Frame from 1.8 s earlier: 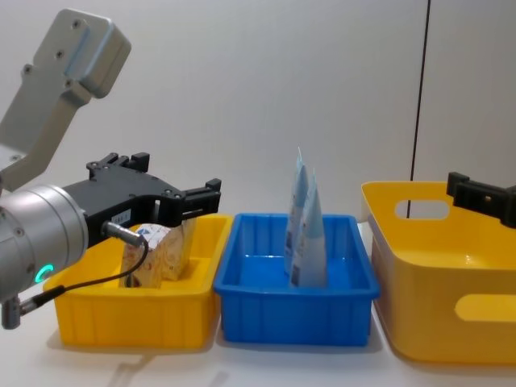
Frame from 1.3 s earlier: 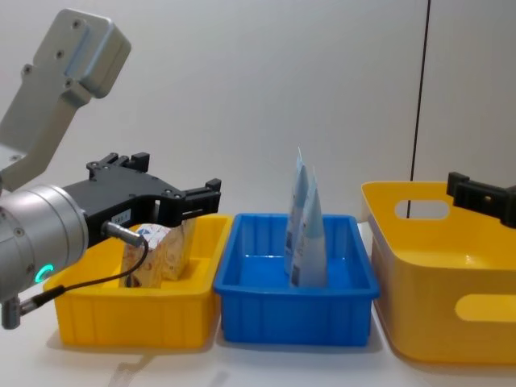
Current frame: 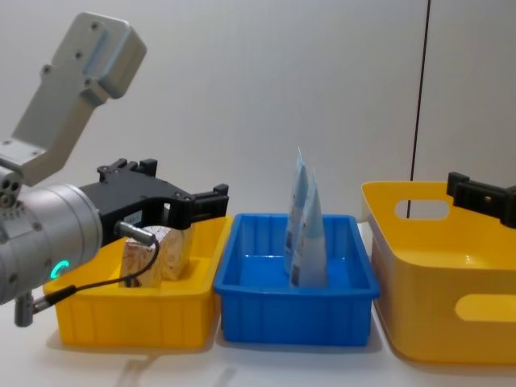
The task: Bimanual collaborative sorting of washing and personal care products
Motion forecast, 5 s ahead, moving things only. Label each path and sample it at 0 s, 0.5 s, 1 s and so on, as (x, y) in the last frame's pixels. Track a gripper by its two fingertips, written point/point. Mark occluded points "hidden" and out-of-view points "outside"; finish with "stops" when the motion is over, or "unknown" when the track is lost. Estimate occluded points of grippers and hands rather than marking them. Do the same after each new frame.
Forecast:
red floral tissue pack: (143, 263) (143, 263) (143, 263) (143, 263) (143, 263) (143, 263) (143, 263) (143, 263) (140, 262) (138, 258) (142, 236)
left gripper: (152, 166)/(224, 193) (153, 193)/(227, 215) (139, 219)/(213, 239) (127, 232)/(200, 252) (116, 238)/(187, 257) (105, 244)/(174, 263) (101, 244)/(166, 262) (106, 242)/(168, 258) (118, 245)/(161, 255) (127, 243)/(156, 250) (130, 214)/(161, 222)

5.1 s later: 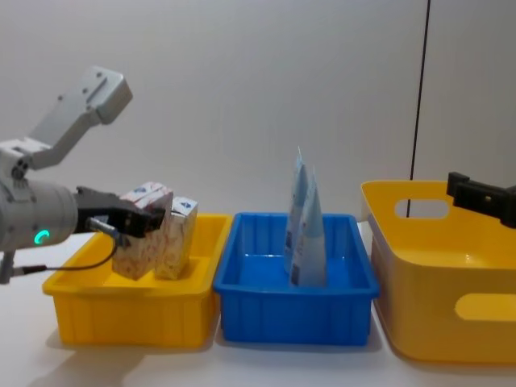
red floral tissue pack: (143, 231) (155, 197) (168, 178) (198, 164) (237, 158) (274, 166) (281, 187) (279, 197) stops
left gripper: (131, 207)/(162, 215) (141, 174)/(174, 183) (153, 148)/(187, 163) (182, 127)/(214, 146) (221, 116)/(249, 137) (258, 119)/(283, 143) (267, 138)/(289, 164) (267, 145)/(288, 173) stops
right gripper: (451, 183)/(514, 179) (451, 183)/(514, 179) (451, 183)/(514, 179) (451, 183)/(514, 179) (451, 183)/(514, 179) (451, 183)/(514, 179) (451, 183)/(514, 179) (450, 183)/(514, 178) (432, 178)/(496, 171) (413, 178)/(468, 168) (398, 186)/(434, 173)

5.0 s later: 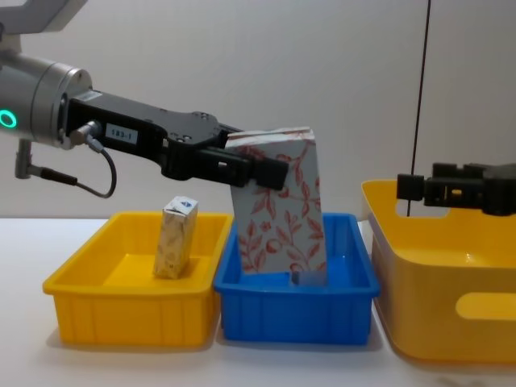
red floral tissue pack: (277, 200) (277, 200) (277, 200) (277, 200) (277, 200) (277, 200) (277, 200) (279, 196) (281, 188) (307, 182) (363, 173)
left gripper: (266, 148)/(287, 176) (266, 148)/(287, 176) (266, 148)/(287, 176) (266, 148)/(287, 176) (266, 148)/(287, 176) (266, 148)/(287, 176) (266, 148)/(287, 176) (271, 149)/(287, 178) (280, 151)/(286, 182) (286, 152)/(284, 184) (287, 152)/(283, 185)
right gripper: (398, 186)/(434, 173) (414, 202)/(424, 183) (428, 218)/(415, 192) (420, 223)/(398, 191) (389, 229)/(368, 192) (336, 239)/(326, 198) (286, 244)/(284, 202) (264, 239)/(266, 203) (260, 227)/(264, 200) (281, 219)/(287, 196) (335, 210)/(343, 188)

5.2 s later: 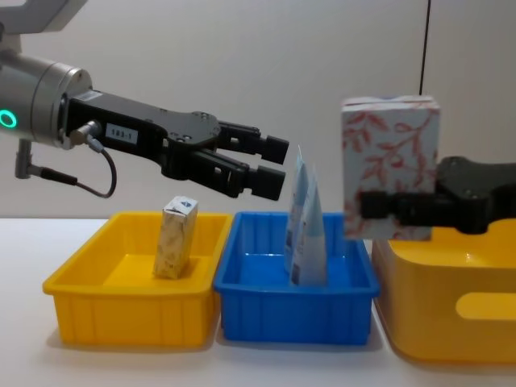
red floral tissue pack: (389, 168) (428, 148) (445, 139) (452, 142) (455, 153) (459, 163) (460, 183) (446, 232) (429, 252) (430, 263) (432, 275)
right gripper: (360, 205)/(370, 184) (399, 179)/(413, 164) (418, 164)/(436, 155) (426, 163)/(450, 158) (432, 171)/(459, 168) (437, 180)/(468, 178) (438, 188)/(478, 187) (421, 183)/(482, 184) (401, 172)/(459, 172) (388, 160)/(442, 159) (375, 148)/(424, 146)

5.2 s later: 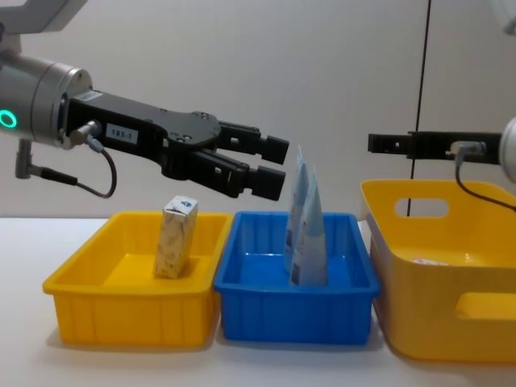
light blue and white tube: (309, 237) (309, 237) (309, 237) (309, 237) (309, 237) (309, 237) (309, 237) (309, 237) (310, 237) (312, 235) (314, 220)
right gripper: (370, 143)/(417, 140) (367, 154)/(420, 151) (363, 167)/(422, 162) (352, 182)/(415, 173) (325, 198)/(385, 187) (300, 207)/(359, 194) (283, 211)/(341, 197) (283, 206)/(333, 195) (293, 202)/(316, 197) (309, 198)/(318, 196) (319, 184)/(328, 182)

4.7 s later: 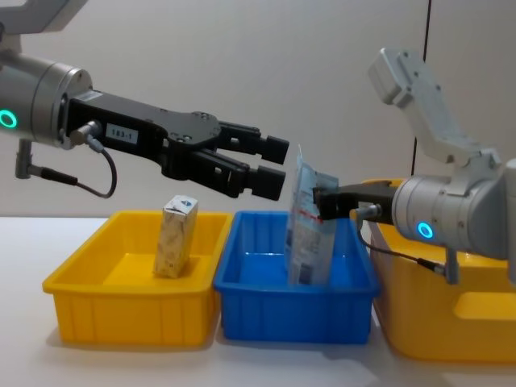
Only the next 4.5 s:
light blue and white tube: (313, 234) (313, 197) (318, 133) (348, 88) (394, 83) (414, 116) (420, 149) (417, 185) (410, 225) (402, 264)
right gripper: (315, 196)/(324, 194) (320, 156)/(329, 155) (331, 84)/(341, 84) (365, 38)/(375, 38) (414, 35)/(423, 35) (428, 74)/(437, 73) (425, 112)/(434, 109) (412, 132)/(433, 127) (400, 116)/(445, 110) (383, 97)/(443, 91)

